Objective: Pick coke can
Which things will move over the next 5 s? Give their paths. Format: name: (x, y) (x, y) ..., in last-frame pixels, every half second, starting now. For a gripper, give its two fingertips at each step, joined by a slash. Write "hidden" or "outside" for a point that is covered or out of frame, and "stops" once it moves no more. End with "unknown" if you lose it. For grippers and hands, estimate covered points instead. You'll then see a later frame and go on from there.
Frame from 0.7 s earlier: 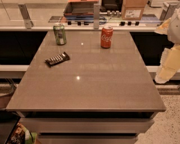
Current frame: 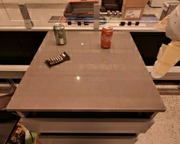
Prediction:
robot gripper: (155, 75)/(154, 27) (144, 65)/(152, 23) (135, 56)/(151, 20) (128, 48)/(151, 18) (121, 44)/(146, 18) (113, 42)/(136, 20) (105, 42)/(125, 22) (104, 42)/(124, 22) (102, 41)/(121, 23) (101, 41)/(119, 24) (101, 41)/(119, 26)

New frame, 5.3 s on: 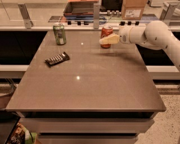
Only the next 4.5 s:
red coke can: (107, 37) (107, 37) (107, 37) (107, 36) (106, 36) (106, 35) (105, 34) (107, 27) (109, 21) (110, 14)
robot gripper: (101, 42)/(119, 27) (101, 41)/(118, 28) (101, 39)/(114, 29) (101, 37)/(108, 30) (102, 37)/(106, 31) (101, 36)/(105, 30) (101, 35)/(105, 29) (102, 29)/(107, 23) (104, 22)/(108, 16) (105, 15)/(109, 9)

